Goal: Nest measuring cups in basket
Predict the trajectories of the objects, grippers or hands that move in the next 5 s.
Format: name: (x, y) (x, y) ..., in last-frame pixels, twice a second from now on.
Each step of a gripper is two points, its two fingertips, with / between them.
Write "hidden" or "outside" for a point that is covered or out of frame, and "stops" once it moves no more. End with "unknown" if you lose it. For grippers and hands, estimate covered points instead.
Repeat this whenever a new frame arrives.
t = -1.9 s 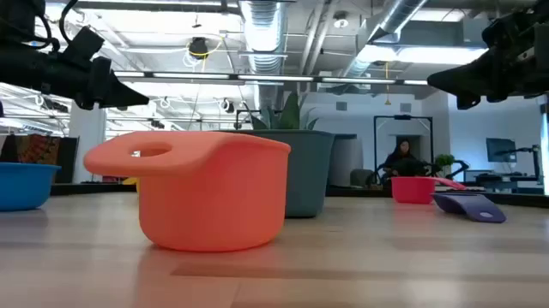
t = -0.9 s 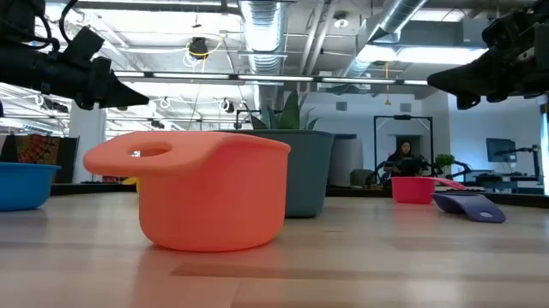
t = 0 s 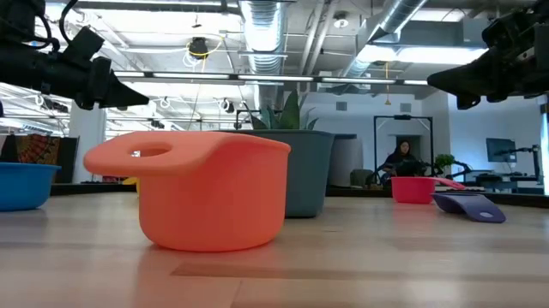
robot's left gripper: (147, 100)/(147, 100) (147, 100)/(147, 100) (142, 100)/(142, 100) (139, 111)/(139, 111) (141, 114)/(141, 114) (141, 114)/(141, 114) (141, 114)/(141, 114) (151, 114)/(151, 114) (152, 90)/(150, 84) (182, 60)/(183, 53) (199, 41)/(201, 31)
robot's right gripper: (431, 83)/(429, 85) (431, 82)/(429, 84) (429, 77)/(427, 80) (422, 118)/(421, 120) (407, 73)/(406, 76) (392, 81)/(393, 83) (392, 108)/(400, 112) (377, 84)/(383, 92) (360, 66)/(365, 74) (362, 64)/(366, 71) (372, 70)/(377, 77)

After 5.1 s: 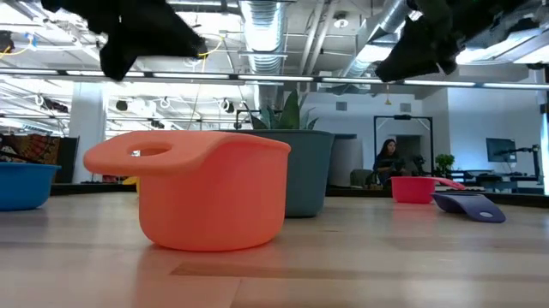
pink measuring cup: (418, 189) (418, 189) (418, 189) (418, 189) (418, 189) (418, 189) (416, 189) (410, 186) (399, 160) (352, 89) (281, 48)
robot's left gripper: (202, 52)/(204, 43) (242, 80)/(247, 73) (307, 77)/(314, 72) (364, 115)/(372, 111) (403, 162)/(411, 159) (390, 172)/(398, 169) (392, 181)/(401, 177) (387, 187)/(394, 185) (394, 166)/(394, 166) (346, 82)/(346, 82) (244, 33)/(244, 33)
robot's right gripper: (377, 74)/(383, 80) (408, 121)/(421, 123) (454, 139)/(464, 138) (470, 123)/(481, 125) (486, 121)/(498, 123) (487, 120)/(499, 122) (487, 120)/(500, 122) (488, 121)/(499, 122) (476, 115)/(487, 117) (468, 111)/(479, 113) (461, 106)/(470, 110)

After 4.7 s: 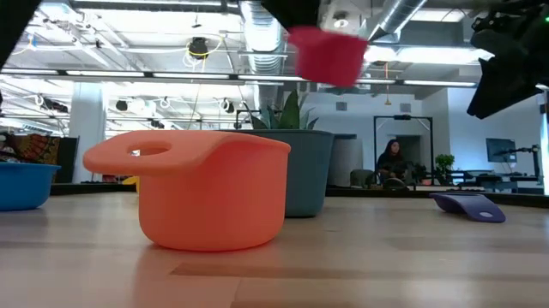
coral orange measuring cup: (202, 187) (202, 187) (202, 187) (202, 187) (202, 187) (193, 187) (179, 188) stops
pink measuring cup: (329, 56) (249, 43) (170, 31) (162, 36) (199, 52) (188, 109) (173, 174) stops
robot's left gripper: (312, 51)/(312, 51) (204, 39)/(204, 39) (150, 42)/(150, 42) (158, 65)/(158, 65) (184, 86)/(184, 86) (174, 109)/(184, 102) (157, 121)/(171, 111) (156, 48)/(161, 43) (164, 60)/(164, 60) (169, 91)/(170, 94) (186, 106)/(187, 108)
robot's right gripper: (466, 111)/(476, 114) (461, 106)/(470, 110) (462, 107)/(471, 111) (464, 106)/(472, 111) (463, 106)/(471, 111) (463, 106)/(471, 111) (463, 106)/(471, 111) (460, 104)/(467, 109) (463, 98)/(467, 104) (478, 114)/(479, 119) (501, 135)/(500, 141)

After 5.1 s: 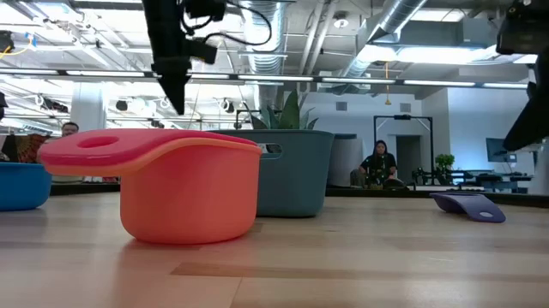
yellow measuring cup: hidden hidden hidden hidden hidden (175, 110) (169, 52) (182, 23) (182, 47) (169, 119) (166, 159)
robot's left gripper: (182, 113)/(182, 116) (153, 139)/(152, 143) (156, 158)/(158, 162) (155, 180)/(155, 185) (145, 176)/(145, 176) (160, 135)/(160, 135) (174, 47)/(175, 46) (149, 20)/(151, 18) (156, 70)/(158, 69) (140, 85)/(153, 80) (95, 80)/(121, 68)
robot's right gripper: (504, 141)/(503, 146) (501, 136)/(499, 143) (502, 137)/(499, 144) (500, 138)/(498, 144) (488, 134)/(487, 140) (473, 128)/(474, 133) (439, 98)/(441, 106) (419, 89)/(422, 98) (431, 86)/(432, 97) (442, 86)/(442, 97) (447, 84)/(446, 96)

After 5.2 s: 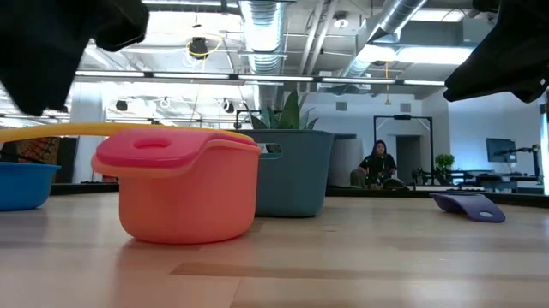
blue measuring cup: (14, 186) (14, 186) (14, 186) (14, 186) (14, 186) (14, 186) (16, 186) (43, 156) (132, 45) (143, 34) (159, 43)
robot's left gripper: (39, 114)/(54, 110) (52, 175)/(55, 173) (102, 118)/(102, 118) (79, 79)/(79, 79) (16, 88)/(16, 88) (67, 126)/(43, 132) (45, 178)/(20, 183) (47, 168)/(46, 168) (149, 45)/(150, 45) (140, 61)/(141, 61) (145, 87)/(146, 87)
robot's right gripper: (446, 84)/(445, 95) (446, 83)/(445, 95) (446, 83)/(445, 95) (446, 83)/(445, 95) (451, 82)/(449, 94) (468, 79)/(463, 93) (470, 77)/(466, 92) (467, 78)/(463, 92) (454, 87)/(453, 98) (438, 95)/(440, 104) (443, 93)/(444, 103)

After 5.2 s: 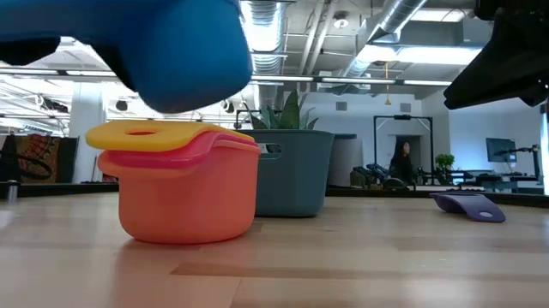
coral orange measuring cup: (184, 190) (184, 190) (184, 190) (184, 190) (184, 190) (184, 190) (184, 190) (184, 190) (184, 190) (184, 190) (192, 159)
pink measuring cup: (180, 175) (180, 175) (180, 175) (180, 175) (180, 175) (180, 175) (180, 175) (180, 175) (180, 175) (180, 175) (193, 145)
yellow measuring cup: (175, 160) (173, 160) (173, 160) (173, 160) (173, 160) (173, 160) (173, 160) (173, 160) (173, 160) (173, 160) (190, 128)
blue measuring cup: (165, 46) (113, 91) (92, 131) (82, 181) (76, 184) (84, 185) stops
robot's left gripper: (145, 89)/(146, 88) (92, 102)/(93, 102) (82, 146)/(82, 146) (58, 189)/(59, 189) (53, 192)/(56, 191) (107, 146)/(118, 141) (124, 103)/(132, 90) (159, 86)/(161, 61) (203, 78)/(199, 59) (207, 143)/(206, 136) (199, 156)/(197, 151)
robot's right gripper: (444, 94)/(445, 103) (451, 96)/(452, 106) (461, 104)/(460, 114) (459, 106)/(458, 117) (457, 110)/(457, 120) (455, 111)/(455, 120) (453, 111)/(453, 121) (449, 111)/(449, 120) (449, 110)/(449, 120) (453, 110)/(452, 120) (454, 110)/(453, 120)

